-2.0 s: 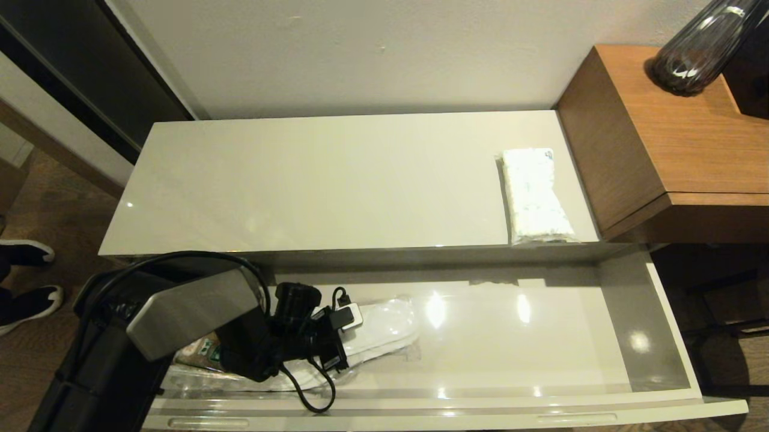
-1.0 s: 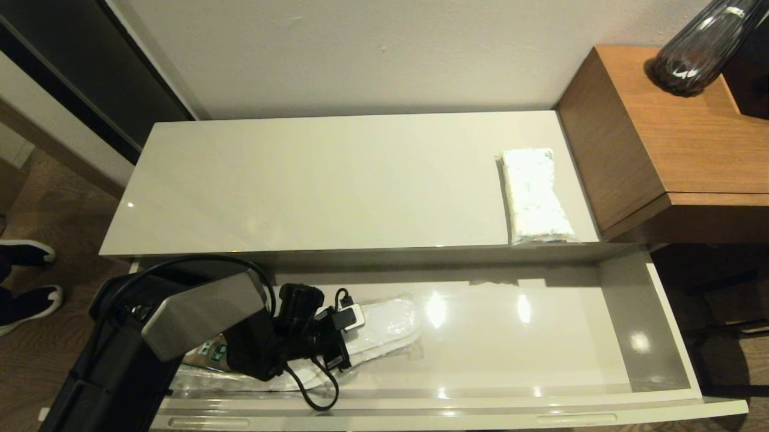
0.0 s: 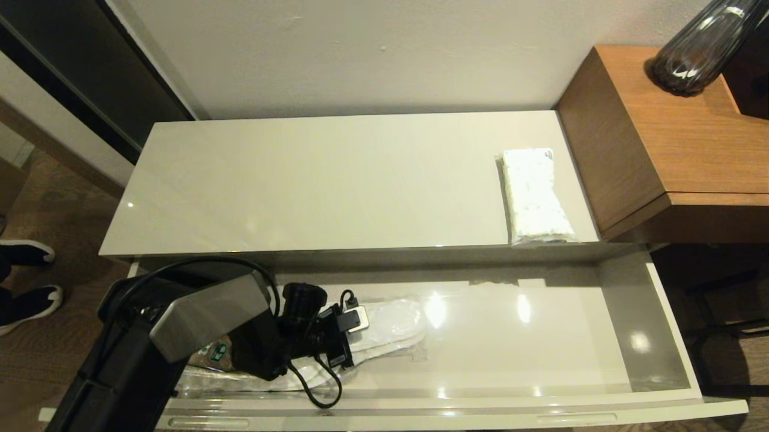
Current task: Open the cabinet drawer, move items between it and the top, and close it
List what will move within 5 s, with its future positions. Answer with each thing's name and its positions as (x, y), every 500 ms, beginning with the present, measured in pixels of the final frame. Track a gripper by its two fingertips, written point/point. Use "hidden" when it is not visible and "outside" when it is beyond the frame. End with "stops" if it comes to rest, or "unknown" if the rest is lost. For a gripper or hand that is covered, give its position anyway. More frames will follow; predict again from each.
white slippers in plastic wrap: (354, 335) (357, 332) (359, 330) (359, 329) (359, 329) (358, 330) (358, 333) (358, 335) (353, 334) (346, 331) (340, 328)
robot's left gripper: (354, 308)/(368, 352) (357, 308)/(370, 352) (355, 306)/(369, 348) (355, 311)/(368, 351) (357, 321)/(366, 347) (358, 324)/(365, 345) (357, 326)/(364, 348) (356, 326)/(363, 348) (356, 323)/(362, 340) (355, 323)/(358, 331) (353, 317)/(356, 324)

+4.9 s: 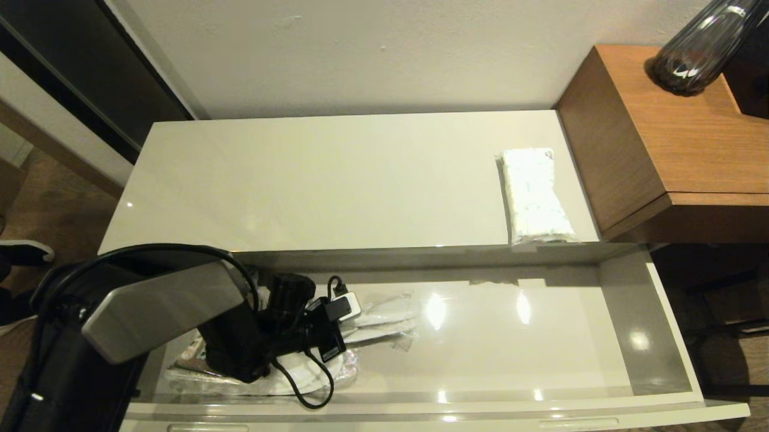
white slippers in plastic wrap: (340, 328) (337, 328) (333, 328) (331, 328) (338, 318) (335, 284) (310, 229) (296, 201) (290, 190) stops
robot's left gripper: (354, 318)/(356, 325) (351, 319)/(353, 325) (346, 320)/(348, 326) (339, 317)/(342, 323) (336, 319)/(339, 326) (338, 270)/(342, 277) (312, 214)/(317, 219) (298, 183)/(303, 186) (290, 180)/(295, 182) (292, 190)/(297, 192) (292, 192)/(298, 194)

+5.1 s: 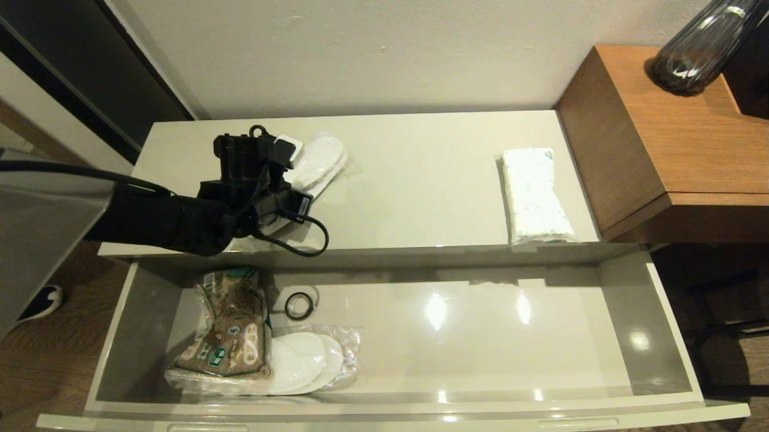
robot's left gripper: (293, 192)/(298, 194) (293, 189)/(299, 191) (291, 184)/(312, 193) (281, 172)/(320, 188) (270, 171)/(320, 190) (261, 193)/(291, 203) (213, 186)/(215, 187) (172, 223)/(175, 223) (186, 344)/(189, 345) (203, 428)/(205, 429) outside

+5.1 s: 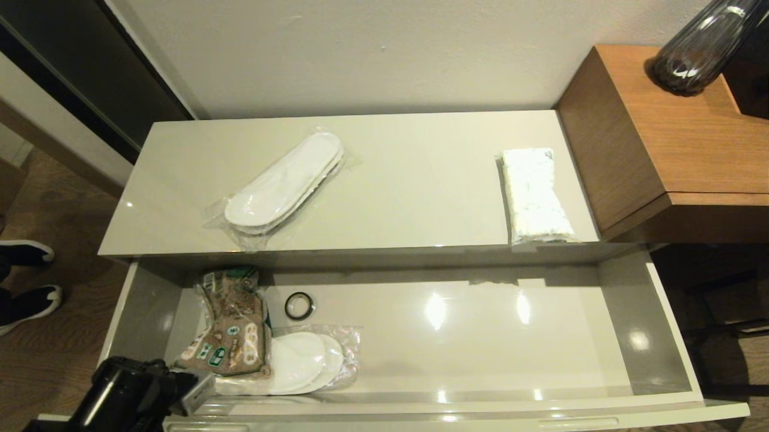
glossy cream cabinet drawer: (394, 344) (394, 344) (394, 344) (394, 334) (393, 311) (393, 289) (392, 277) (390, 266) stops
robot's left gripper: outside outside outside (263, 408)/(265, 409) (264, 366)/(266, 366) (272, 323)/(274, 324) (273, 287)/(275, 287) (267, 267)/(269, 267) (233, 304)/(235, 305) (188, 345)/(191, 345) (74, 346)/(78, 346)

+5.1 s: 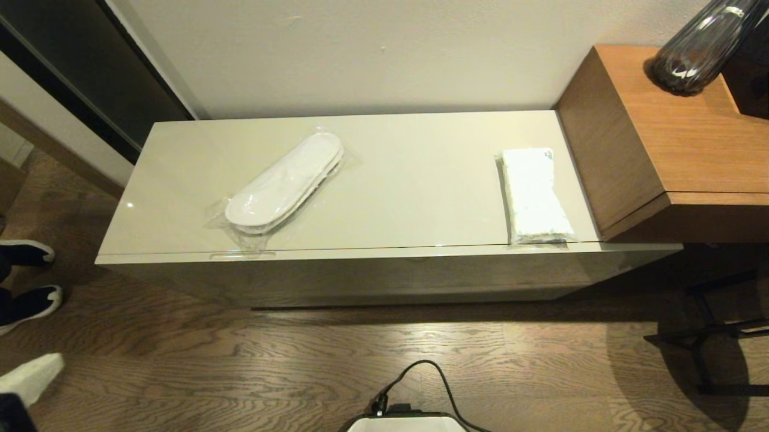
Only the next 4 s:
robot's left gripper: (51, 355)/(55, 355) outside outside outside outside outside stops

